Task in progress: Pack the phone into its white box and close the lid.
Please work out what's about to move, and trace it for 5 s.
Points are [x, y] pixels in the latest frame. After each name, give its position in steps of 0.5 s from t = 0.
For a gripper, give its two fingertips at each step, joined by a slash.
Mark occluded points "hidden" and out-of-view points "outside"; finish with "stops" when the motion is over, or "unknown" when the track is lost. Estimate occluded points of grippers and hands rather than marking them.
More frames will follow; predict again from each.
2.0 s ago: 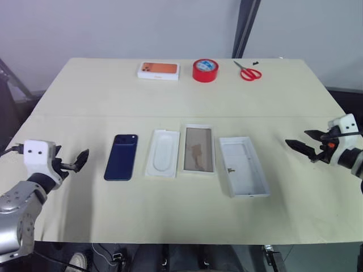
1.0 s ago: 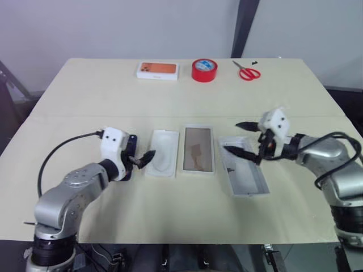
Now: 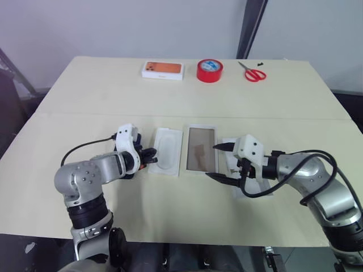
white insert tray: [166, 151] [157, 131] [153, 124] [163, 126] [175, 142] [178, 151] [176, 151] stops
white box base with brown interior: [201, 149] [201, 149] [196, 150] [178, 152] [176, 152] [177, 152] [176, 152] stops
left gripper: [157, 150]/[155, 152] [147, 131]/[146, 138] [143, 125]/[141, 130] [152, 126]/[150, 132] [164, 140]/[163, 147] [174, 147]/[173, 150] [164, 139]/[163, 142] [140, 159]/[126, 155] [129, 161]/[113, 158] [119, 152]/[108, 157] [126, 151]/[114, 160]
right gripper: [205, 173]/[213, 147] [199, 181]/[202, 158] [191, 176]/[194, 170] [174, 180]/[176, 162] [199, 168]/[202, 148] [194, 168]/[197, 147] [185, 148]/[186, 143] [172, 147]/[173, 144] [156, 152]/[157, 149] [135, 159]/[136, 156] [136, 161]/[137, 158]

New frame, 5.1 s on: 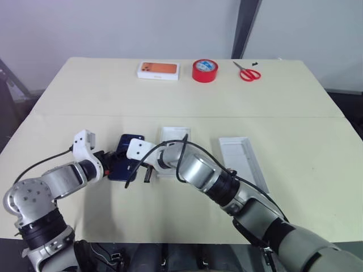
dark blue phone: [126, 158] [128, 157] [130, 157] [131, 156] [133, 155] [145, 143] [164, 141] [170, 147] [175, 152] stops
left gripper: [127, 151]/[116, 160] [131, 154]/[120, 162] [134, 160]/[125, 165] [131, 154]/[124, 160] [130, 149]/[124, 157] [138, 140]/[135, 147] [156, 139]/[154, 145] [168, 142]/[161, 148] [179, 145]/[169, 152] [180, 151]/[174, 155] [170, 152]/[167, 154]
right gripper: [137, 162]/[137, 159] [139, 162]/[140, 159] [142, 163]/[142, 160] [143, 163]/[143, 160] [145, 160]/[145, 157] [170, 153]/[170, 150] [197, 150]/[199, 147] stops

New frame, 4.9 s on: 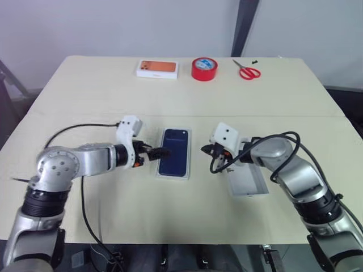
dark blue phone: [174, 152] [176, 153] [190, 157] [213, 166] [216, 172] stops
white insert tray: [174, 154] [176, 154] [190, 157] [213, 166] [216, 172] stops
white box base with brown interior: [174, 154] [176, 154] [190, 158] [213, 167] [216, 172] [216, 172] [216, 172] [215, 172] stops
white box lid with blue phone picture: [244, 167] [244, 167] [249, 168] [263, 170] [263, 169] [264, 169] [264, 169] [230, 166] [196, 164] [192, 165] [199, 171]
left gripper: [172, 151]/[168, 154] [165, 153]/[163, 155] [174, 156]/[172, 159] [196, 166]/[195, 168] [199, 171]/[197, 173] [196, 174]/[195, 178] [193, 174]/[194, 180] [186, 163]/[185, 168] [178, 152]/[177, 156] [182, 153]/[181, 157] [177, 154]/[177, 157]
right gripper: [201, 150]/[202, 147] [195, 153]/[195, 150] [202, 158]/[203, 155] [223, 167]/[224, 164] [233, 173]/[239, 163] [240, 175]/[247, 168] [244, 175]/[249, 181] [218, 164]/[222, 166] [192, 153]/[195, 152] [199, 142]/[200, 140] [225, 157]/[226, 155]

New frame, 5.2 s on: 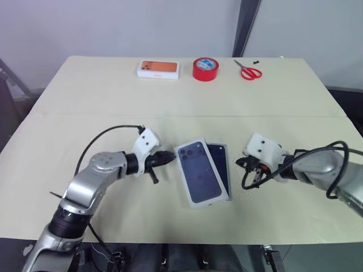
white box lid with blue phone picture: [201, 173] [205, 171] [211, 169] [218, 170] [219, 171] [216, 171] [216, 171] [218, 172] stops
left gripper: [176, 155]/[175, 158] [184, 174]/[183, 177] [193, 169]/[192, 172] [197, 165]/[197, 169] [196, 165]/[196, 169] [195, 165]/[195, 168] [196, 158]/[196, 161] [201, 142]/[200, 145] [202, 148]/[201, 151] [201, 163]/[200, 166] [200, 170]/[200, 173]
right gripper: [235, 163]/[237, 161] [226, 165]/[226, 163] [228, 167]/[229, 165] [236, 166]/[237, 164] [239, 163]/[240, 161] [233, 165]/[234, 163] [232, 163]/[233, 161] [229, 160]/[230, 158] [230, 158]/[231, 156] [237, 171]/[238, 169] [237, 182]/[238, 180]

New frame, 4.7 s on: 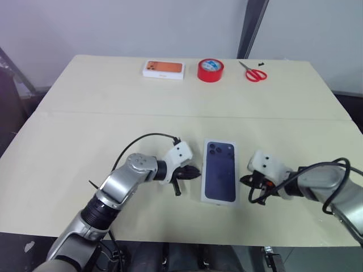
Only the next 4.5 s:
left gripper: [201, 172]/[201, 175] [200, 168]/[200, 171] [200, 170]/[200, 173] [200, 168]/[200, 171] [200, 168]/[201, 171] [201, 166]/[201, 169] [202, 159]/[202, 162] [212, 153]/[212, 156] [212, 152]/[211, 155] [134, 142]/[136, 145]
right gripper: [239, 181]/[240, 178] [236, 184]/[237, 181] [236, 183]/[238, 181] [237, 182]/[238, 179] [238, 181]/[238, 178] [238, 181]/[238, 178] [242, 177]/[243, 174] [230, 188]/[231, 186] [226, 181]/[227, 179] [261, 130]/[262, 128]

